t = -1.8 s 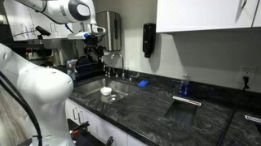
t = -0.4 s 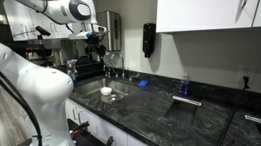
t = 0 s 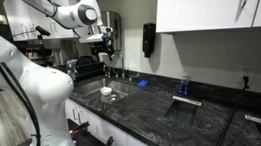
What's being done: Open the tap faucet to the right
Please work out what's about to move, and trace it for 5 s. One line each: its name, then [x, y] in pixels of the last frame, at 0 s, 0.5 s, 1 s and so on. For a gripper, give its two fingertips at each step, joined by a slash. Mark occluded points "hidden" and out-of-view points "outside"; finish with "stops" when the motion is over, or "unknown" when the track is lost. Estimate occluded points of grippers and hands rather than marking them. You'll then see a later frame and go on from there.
gripper: [112, 60]/[100, 61] [118, 60]/[106, 62] [120, 58]/[110, 62] [121, 59]/[111, 62] [126, 61]/[118, 66] [131, 62]/[126, 68] [135, 64]/[131, 71] [135, 65]/[131, 71] [131, 64]/[126, 70] [128, 64]/[123, 69] [132, 67]/[127, 72]

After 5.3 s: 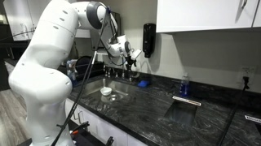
gripper: [135, 66]/[132, 72] [138, 68]/[135, 74] [138, 67]/[136, 72] [135, 63]/[133, 69] [137, 66]/[134, 71] [137, 68]/[134, 72] [137, 69]/[134, 73] [137, 70]/[134, 75] [138, 73]/[136, 76] [140, 73]/[140, 74] [140, 74]/[140, 74]

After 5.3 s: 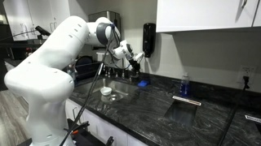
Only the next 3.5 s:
gripper: [140, 74]/[139, 74] [138, 74]/[138, 75] [138, 75]/[137, 75] [137, 74]/[135, 76] [137, 72]/[132, 75] [136, 70]/[130, 73] [135, 66]/[130, 69] [132, 64]/[128, 66]

